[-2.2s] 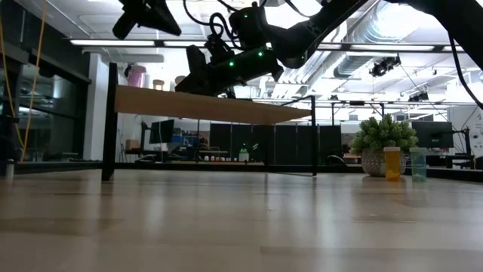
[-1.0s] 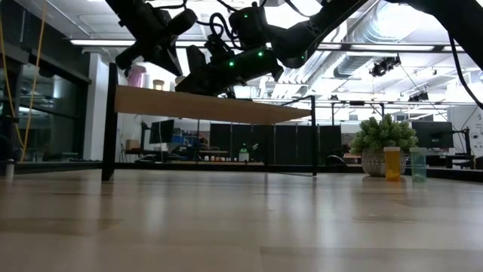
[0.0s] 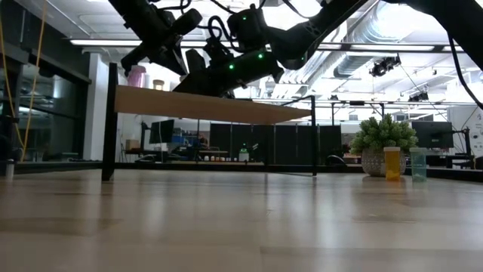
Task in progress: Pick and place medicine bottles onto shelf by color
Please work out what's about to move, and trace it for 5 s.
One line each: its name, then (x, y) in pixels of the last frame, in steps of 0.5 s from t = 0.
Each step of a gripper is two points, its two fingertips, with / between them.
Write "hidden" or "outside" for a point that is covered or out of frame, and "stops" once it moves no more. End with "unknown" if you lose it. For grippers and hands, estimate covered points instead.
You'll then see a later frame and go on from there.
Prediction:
small yellow medicine bottle: (186, 88) (189, 88) (189, 88) (189, 88) (189, 88) (189, 88) (188, 88) (186, 88) (181, 88) (178, 88) (176, 88)
robot's left gripper: (186, 68)/(186, 68) (192, 63)/(192, 63) (186, 46)/(186, 46) outside outside outside outside stops
robot's right gripper: (174, 94)/(184, 100) (181, 91)/(192, 98) (183, 86)/(193, 93) (193, 85)/(202, 93) (208, 65)/(211, 70) (200, 89)/(200, 90) (199, 99)/(199, 99) (191, 97)/(191, 97) (184, 91)/(184, 91) (177, 86)/(177, 86) (180, 94)/(180, 94)

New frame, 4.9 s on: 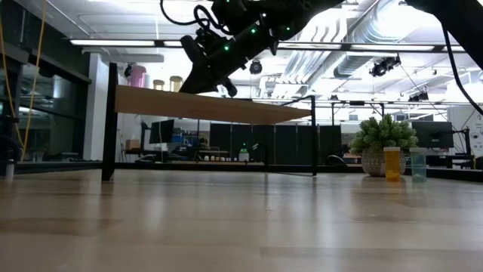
small yellow medicine bottle: (176, 88) (176, 88) (175, 88) (175, 88) (171, 87) (168, 86) stops
robot's right gripper: (180, 94)/(180, 94) (188, 98)/(188, 98) (183, 91)/(183, 91) (181, 91)/(181, 91) (178, 89)/(178, 89) (172, 84)/(172, 84) (177, 93)/(177, 93) (176, 97)/(176, 97) (172, 101)/(172, 101) (192, 102)/(192, 102) (258, 51)/(258, 51)

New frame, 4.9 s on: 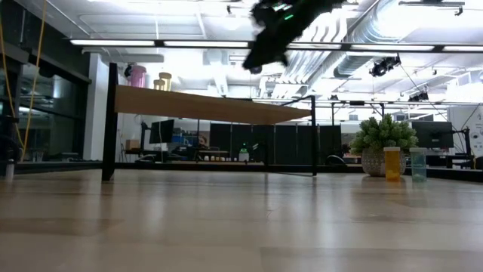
robot's right gripper: (242, 68)/(242, 68) outside outside outside outside/(416, 21) outside outside outside outside outside outside

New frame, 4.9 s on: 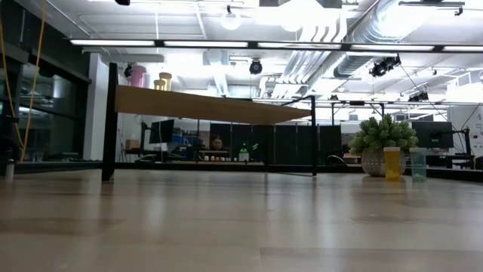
tall yellow medicine bottle: hidden (308, 2) (301, 57) (298, 91) (297, 95) (287, 80) (281, 46) hidden hidden hidden (286, 26)
robot's right gripper: outside (307, 6)/(314, 13) (291, 77)/(299, 80) (296, 87)/(304, 89) (295, 91)/(303, 93) (282, 88)/(289, 90) (286, 22)/(289, 30) outside outside outside outside/(271, 2)

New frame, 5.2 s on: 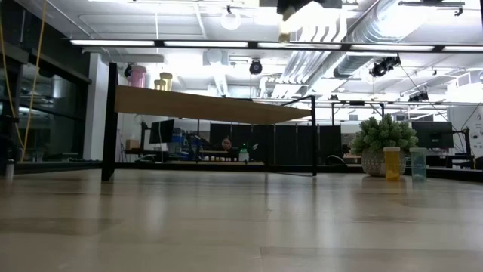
tall yellow medicine bottle: (286, 26) (280, 63) (276, 93) (280, 94) (285, 95) (285, 96) (285, 97) (285, 97) (284, 97) (281, 94) (270, 81)
robot's right gripper: (279, 17)/(283, 22) (272, 83)/(277, 84) (270, 87)/(275, 88) (277, 90)/(282, 90) (277, 90)/(283, 91) (271, 86)/(281, 88) (298, 63)/(305, 69) (292, 82)/(299, 86) (281, 96)/(288, 99) (278, 98)/(284, 100) (275, 92)/(278, 94)

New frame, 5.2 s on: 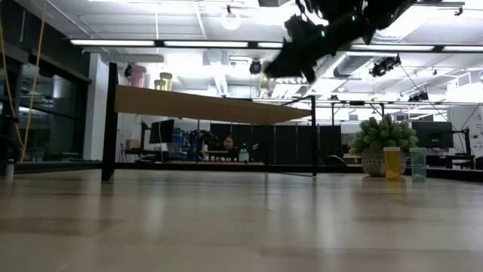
tall yellow medicine bottle: (266, 76) (202, 49) (173, 71) (173, 78) stops
robot's right gripper: (263, 73)/(265, 77) (200, 47)/(204, 52) (170, 76)/(175, 80) (170, 77)/(175, 80) (167, 76)/(174, 81) (170, 81)/(180, 88) (229, 64)/(233, 74) (312, 17)/(315, 39) outside/(319, 8) (322, 10)/(327, 32) (381, 112)/(401, 115)

